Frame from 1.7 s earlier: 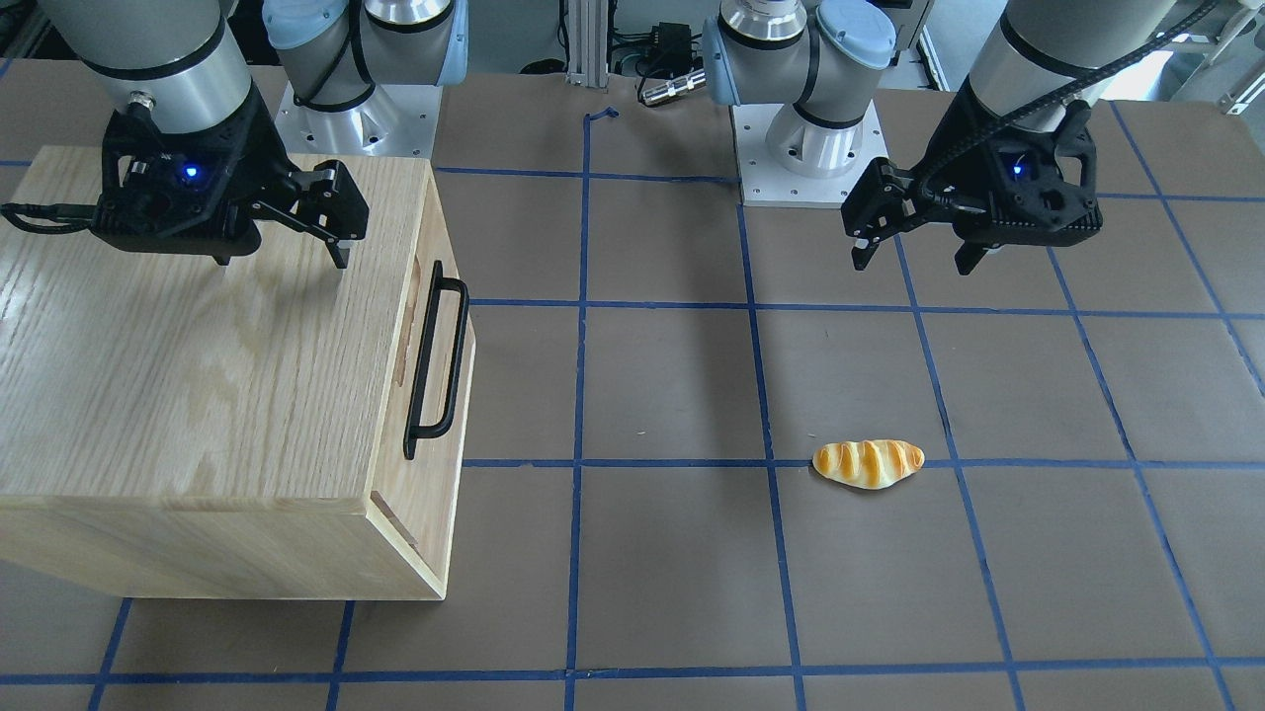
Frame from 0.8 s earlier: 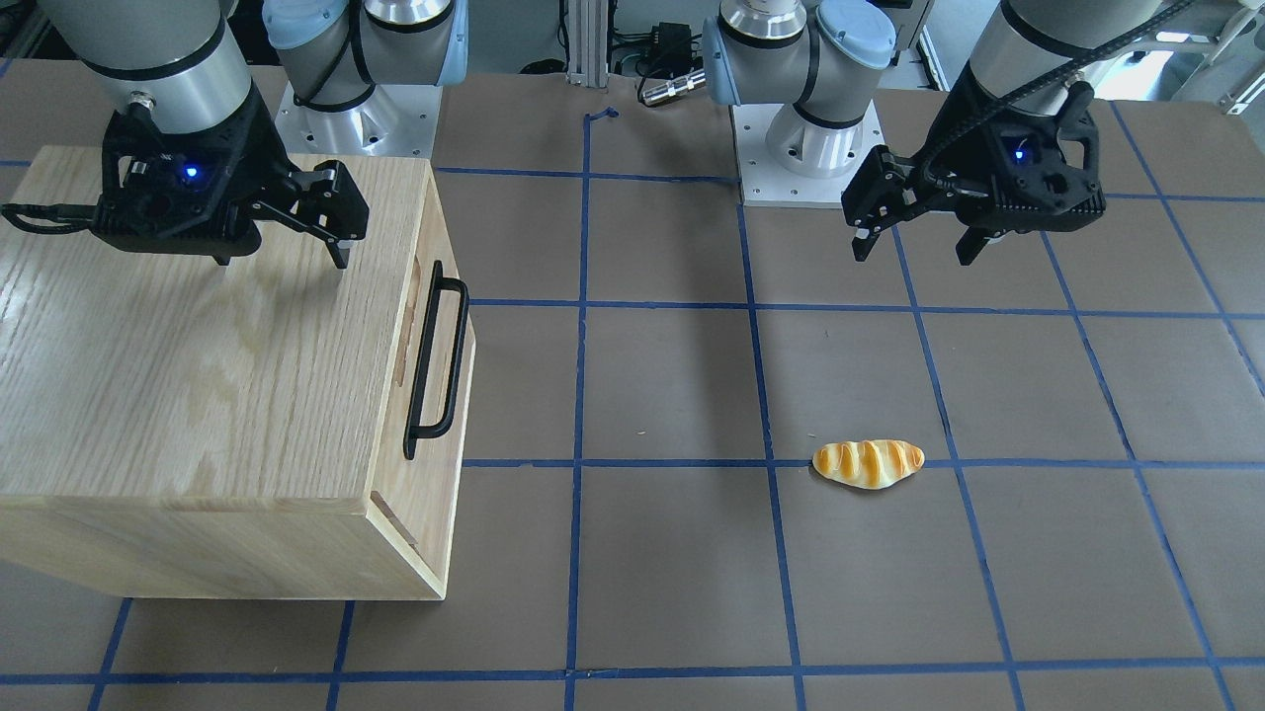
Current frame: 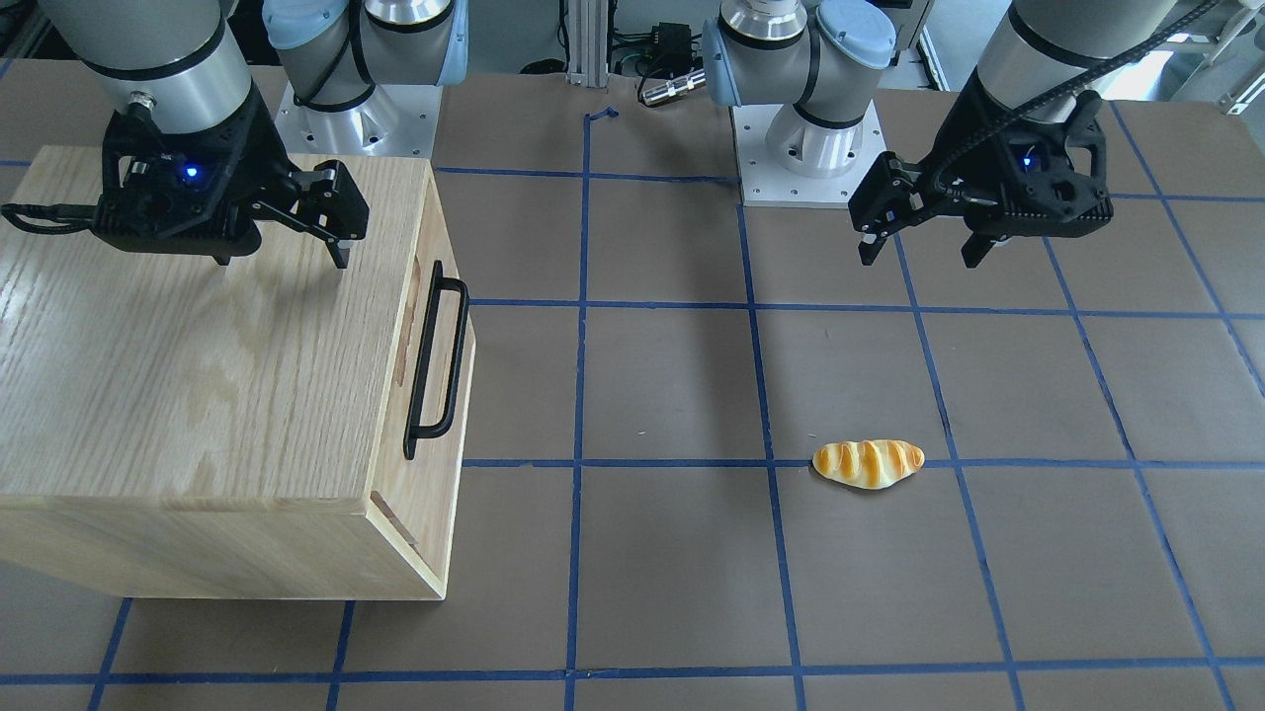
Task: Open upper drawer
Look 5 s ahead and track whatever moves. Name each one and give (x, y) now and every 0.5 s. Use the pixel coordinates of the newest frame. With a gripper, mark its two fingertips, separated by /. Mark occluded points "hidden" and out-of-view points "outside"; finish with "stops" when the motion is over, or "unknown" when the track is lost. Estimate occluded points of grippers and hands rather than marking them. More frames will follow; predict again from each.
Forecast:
robot's left gripper: (966, 250)/(869, 251) (961, 266)/(865, 267) (941, 287)/(845, 289) (872, 306)/(778, 306) (781, 319)/(689, 319) (679, 336)/(587, 330) (600, 363)/(509, 353) (561, 372)/(472, 360) (549, 372)/(461, 360) stops

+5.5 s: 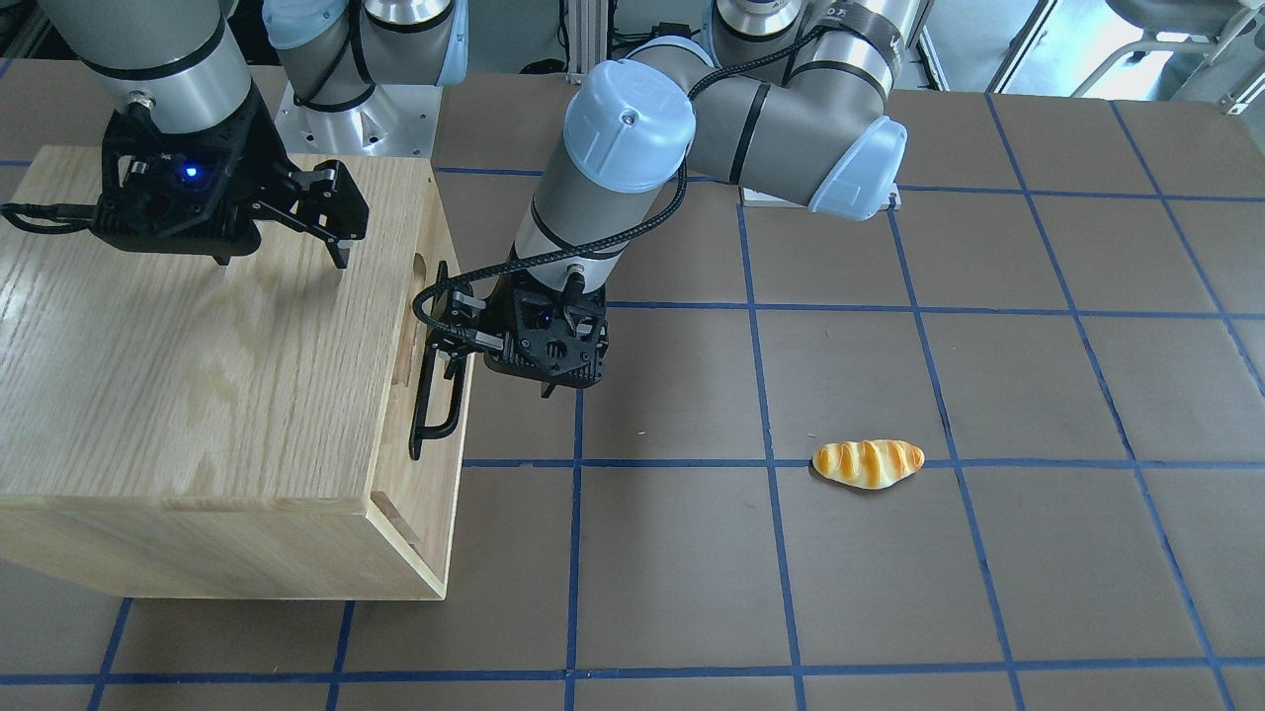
wooden upper drawer with black handle: (283, 359) (288, 359) (305, 359) (321, 359) (334, 360) (348, 361) (354, 361) (366, 361) (383, 361) (399, 361) (411, 361)
robot's left gripper: (548, 379)/(461, 368) (553, 382)/(466, 371) (568, 388)/(481, 379) (587, 393)/(499, 387) (597, 390)/(509, 385) (611, 391)/(523, 386) (615, 391)/(527, 384) (639, 397)/(550, 390) (650, 400)/(561, 391) (667, 405)/(578, 395) (683, 403)/(593, 392)

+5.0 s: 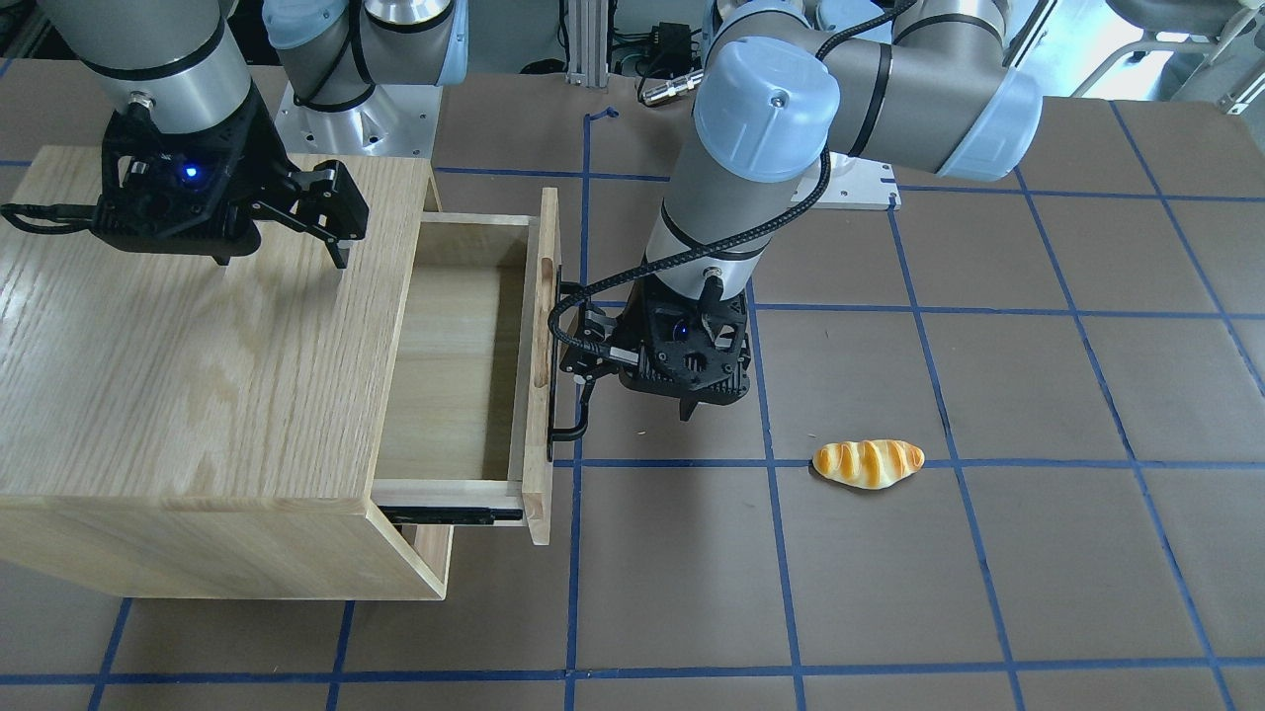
wooden upper drawer with black handle: (411, 361) (411, 361) (411, 361) (411, 361) (416, 361) (422, 362) (428, 363) (433, 363) stops
robot's left gripper: (683, 403)/(593, 392) (685, 402)/(595, 389) (678, 395)/(588, 383) (672, 398)/(584, 387) (677, 402)/(589, 391) (682, 404)/(594, 391) (689, 406)/(599, 392) (696, 410)/(606, 394) (705, 409)/(615, 393) (720, 373)/(626, 358) (832, 341)/(731, 337)

